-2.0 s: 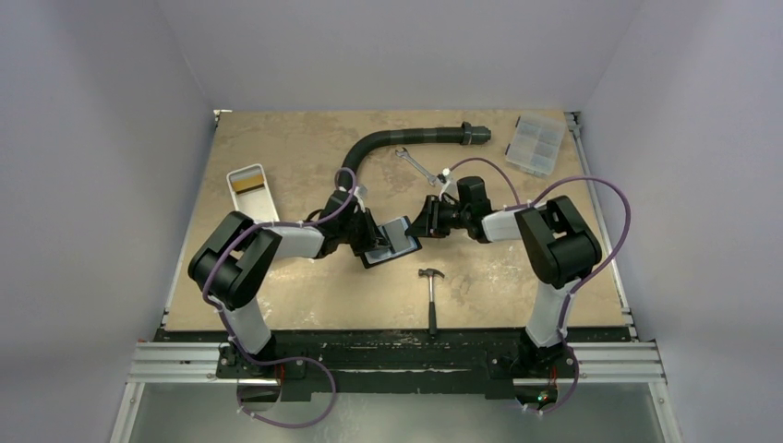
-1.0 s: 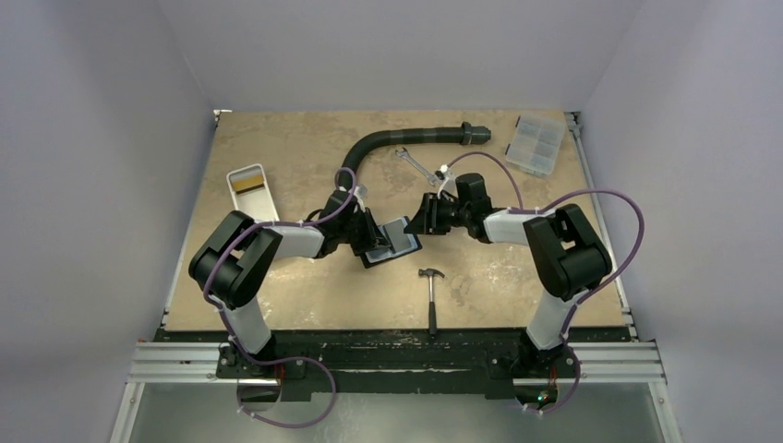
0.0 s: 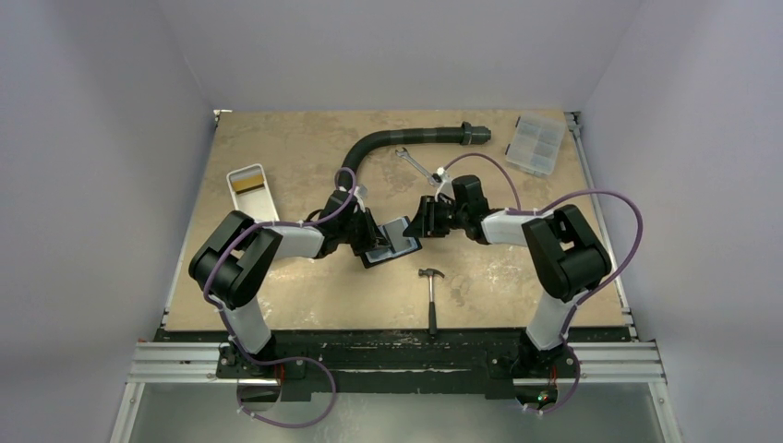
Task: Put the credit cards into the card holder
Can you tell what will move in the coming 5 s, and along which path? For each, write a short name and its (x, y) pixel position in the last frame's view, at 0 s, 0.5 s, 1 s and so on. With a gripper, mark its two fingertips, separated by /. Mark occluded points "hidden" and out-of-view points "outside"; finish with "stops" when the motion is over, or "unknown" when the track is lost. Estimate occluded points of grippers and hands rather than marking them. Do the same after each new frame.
robot's left gripper: (388, 245)/(390, 244) (388, 245)/(390, 244) (388, 245)/(390, 244) (382, 246)/(395, 242) (343, 240)/(360, 232) (369, 241)/(376, 238) (368, 248)/(376, 244) (278, 190)/(296, 169) (255, 196)/(259, 167) (252, 195)/(251, 166) (252, 190)/(249, 163)
robot's right gripper: (404, 233)/(412, 234) (405, 234)/(412, 234) (404, 237)/(409, 237) (397, 239)/(402, 238) (370, 241)/(378, 239) (380, 234)/(387, 234) (387, 238)/(391, 238) stops

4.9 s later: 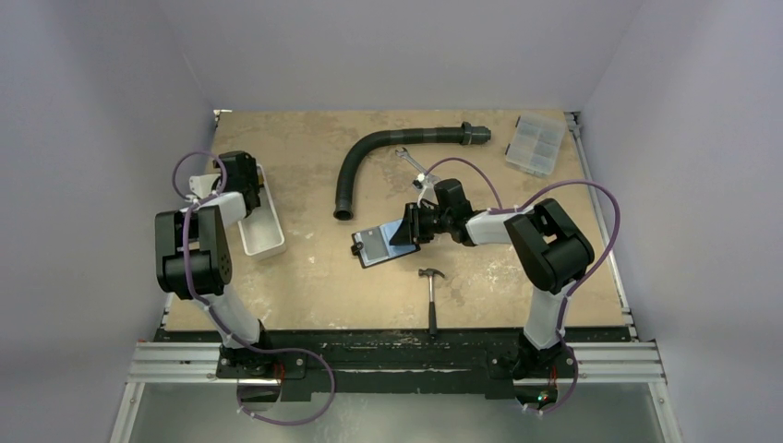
orange credit card: (251, 186) (251, 186) (251, 186) (251, 184) (250, 180) hidden hidden (367, 170) (404, 210) (407, 217) (373, 284)
robot's left gripper: (252, 191)/(249, 164) (252, 185)/(250, 170) (250, 180)/(249, 173) (248, 175)/(247, 170) (248, 174)/(248, 171) (247, 167)/(247, 165) (254, 144)/(255, 141) (364, 180)/(365, 180) (394, 213)/(395, 213) (396, 209)/(396, 209) (396, 206)/(398, 206)
robot's right gripper: (390, 242)/(395, 242) (390, 242)/(394, 241) (390, 242)/(394, 241) (389, 242)/(393, 242) (389, 242)/(393, 242) (389, 242)/(393, 242) (390, 242)/(394, 242) (405, 208)/(409, 207) (414, 217)/(413, 218) (422, 212)/(423, 212) (417, 209)/(424, 209)

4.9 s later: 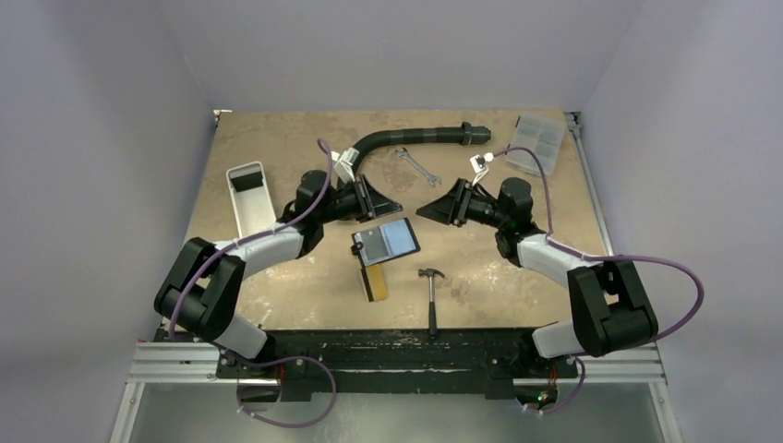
orange credit card: (374, 283) (365, 295) (365, 295) (368, 294) (369, 294) (369, 294) (369, 294) (369, 294) (369, 294) (370, 295) (372, 304)
robot's left gripper: (400, 206)/(401, 206) (343, 265)/(355, 261) (344, 289)/(351, 286) (357, 295)/(364, 292) (341, 303)/(356, 293) (340, 317)/(354, 298) (341, 293)/(357, 281) (356, 276)/(373, 271) (362, 271)/(379, 268) (366, 274)/(383, 273) (362, 287)/(378, 286)
robot's right gripper: (418, 210)/(423, 210) (389, 258)/(403, 255) (370, 284)/(383, 282) (370, 292)/(379, 291) (370, 288)/(382, 283) (363, 279)/(371, 275) (362, 291)/(369, 288) (381, 306)/(397, 294) (371, 330)/(384, 308) (373, 324)/(389, 303) (377, 324)/(394, 304)

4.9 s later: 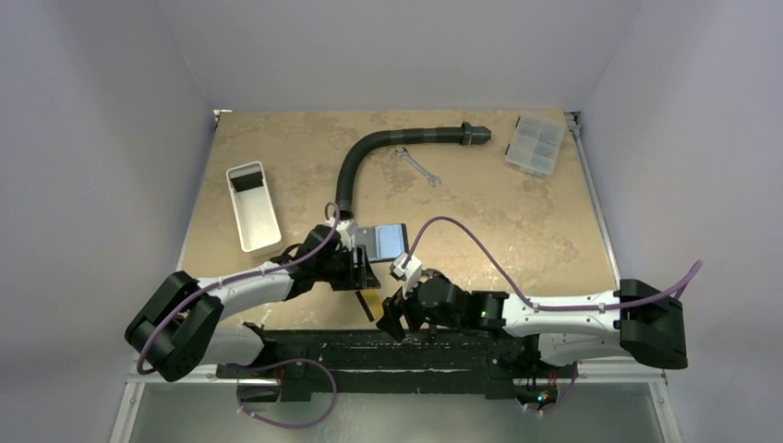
robot's left gripper: (363, 285)/(379, 284) (363, 290)/(380, 289) (367, 293)/(383, 292) (367, 285)/(385, 285) (371, 291)/(384, 291) (371, 293)/(384, 293) (372, 293)/(384, 293) (372, 293)/(385, 293) (373, 293)/(385, 293) (373, 293)/(386, 293) (334, 230)/(354, 226)
robot's right gripper: (377, 323)/(394, 304) (374, 331)/(392, 309) (372, 330)/(388, 307) (378, 311)/(391, 280) (384, 330)/(385, 299) (384, 335)/(382, 306) (383, 334)/(379, 309) (382, 333)/(378, 311) (379, 328)/(377, 318) (374, 311)/(374, 310) (372, 309)/(372, 309)

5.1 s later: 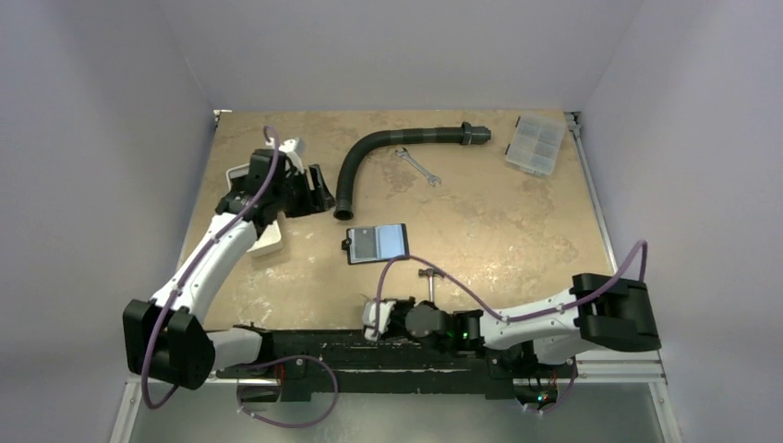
orange credit card: hidden (395, 242) (397, 233) (402, 217) (410, 208) (410, 207) (402, 203) (404, 215) (409, 234) (406, 266) (407, 269)
robot's left gripper: (316, 207)/(337, 204) (346, 246)/(361, 242) (378, 246)/(388, 241) (391, 232)/(397, 230) (382, 230)/(385, 232) (394, 236)/(397, 237) (393, 217)/(394, 223) (391, 215)/(392, 216) (402, 239)/(403, 240) (398, 266)/(398, 267) (398, 269)/(398, 270)
robot's right gripper: (373, 300)/(373, 300) (410, 225)/(410, 225) (411, 227)/(411, 227) (414, 221)/(414, 221) (426, 208)/(426, 208) (424, 207)/(424, 207) (418, 206)/(418, 206) (411, 209)/(411, 209) (409, 248)/(414, 241) (408, 273)/(409, 270) (411, 273)/(411, 273)

